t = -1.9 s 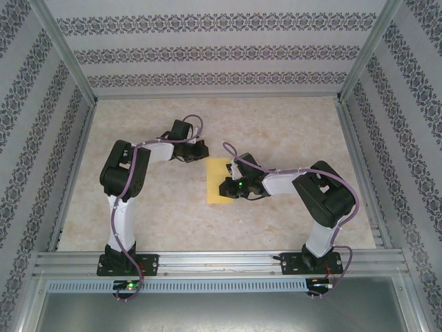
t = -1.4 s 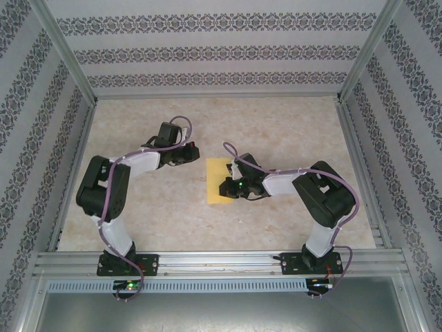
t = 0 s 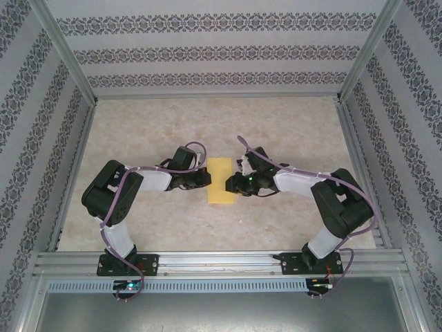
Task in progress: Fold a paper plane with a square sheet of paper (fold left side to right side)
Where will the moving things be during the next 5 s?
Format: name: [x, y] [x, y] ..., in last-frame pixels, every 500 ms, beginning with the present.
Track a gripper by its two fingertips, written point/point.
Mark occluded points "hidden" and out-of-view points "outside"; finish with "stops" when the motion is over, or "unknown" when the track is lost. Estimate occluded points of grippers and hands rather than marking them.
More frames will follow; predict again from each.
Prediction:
robot's left gripper: [210, 181]/[210, 181] [210, 182]/[210, 182] [210, 182]/[210, 182] [210, 182]/[210, 182] [210, 182]/[210, 182] [210, 182]/[211, 182] [209, 182]/[210, 182] [211, 182]/[216, 183] [221, 196]/[232, 204] [227, 193]/[239, 204] [226, 195]/[230, 199]
robot's right gripper: [226, 190]/[231, 192] [230, 198]/[236, 200] [229, 198]/[235, 200] [227, 195]/[232, 197] [227, 185]/[231, 187] [227, 178]/[231, 180] [229, 179]/[229, 179] stops

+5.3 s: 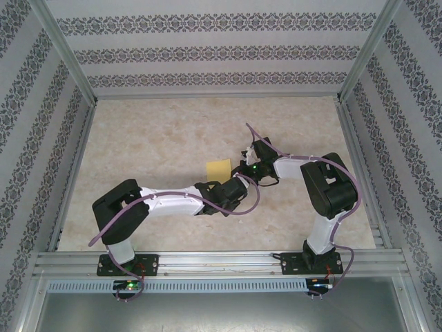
robot's left gripper: [228, 197]/[228, 197] [227, 196]/[227, 197] [224, 194]/[224, 194] [224, 195]/[224, 195] [221, 193]/[221, 193] [217, 194]/[217, 194] stops
robot's right gripper: [230, 180]/[230, 180] [243, 169]/[246, 171] [244, 192]/[244, 192] [232, 204]/[232, 204] stops

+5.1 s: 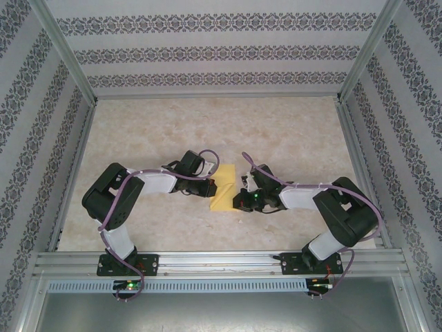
robot's left gripper: [215, 192]/[215, 192] [215, 192]/[215, 192] [215, 192]/[215, 192] [215, 192]/[215, 192] [215, 192]/[215, 192] [213, 189]/[216, 190] [209, 186]/[211, 186] [218, 205]/[219, 205] [216, 205]/[217, 205] stops
robot's right gripper: [232, 207]/[232, 207] [223, 197]/[223, 197] [219, 194]/[219, 194] [220, 195]/[220, 195] stops

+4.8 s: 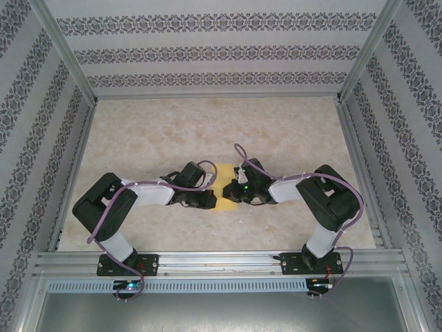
robot's right gripper: [222, 196]/[222, 196] [222, 194]/[222, 194] [217, 197]/[217, 197] [218, 197]/[218, 197] [221, 195]/[221, 195] [229, 189]/[229, 189] [238, 182]/[238, 182] [243, 176]/[243, 176] [225, 187]/[225, 187] [229, 188]/[229, 188] [229, 188]/[229, 188]

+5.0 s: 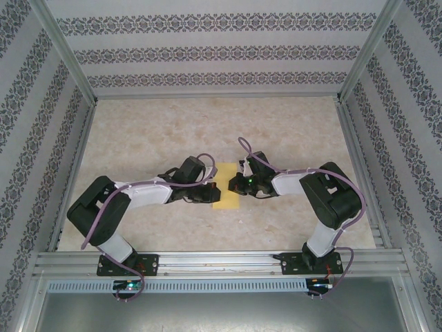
robot's left gripper: [220, 198]/[220, 198] [225, 198]/[225, 198] [224, 199]/[224, 199] [222, 202]/[222, 202] [219, 204]/[220, 204] [215, 206]/[215, 206] [223, 194]/[223, 194] [225, 195]/[225, 195] [223, 197]/[223, 197] [219, 201]/[219, 201] [210, 190]/[215, 191]

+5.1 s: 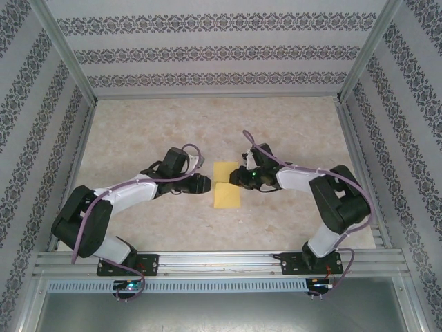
yellow paper sheet: [227, 185] [227, 185] [227, 185] [226, 184] [226, 183] [228, 169] [230, 152] [228, 142] [224, 136] [220, 137] [219, 137]
robot's left gripper: [206, 186]/[211, 187] [210, 188]/[216, 188] [216, 186]/[217, 186] [213, 185]/[213, 185] [213, 184]/[214, 184] [210, 184]/[214, 183] [191, 164]/[201, 165] [186, 154]/[196, 160] [202, 152]/[206, 157] [208, 151]/[210, 154] [208, 151]/[209, 151]
robot's right gripper: [230, 181]/[235, 183] [241, 182]/[252, 186] [242, 185]/[252, 188] [230, 184]/[239, 187] [223, 182]/[230, 184] [225, 184]/[225, 184] [227, 167]/[227, 167] [236, 142]/[236, 142] [226, 145]/[226, 145] [221, 146]/[221, 146] [220, 146]/[221, 146]

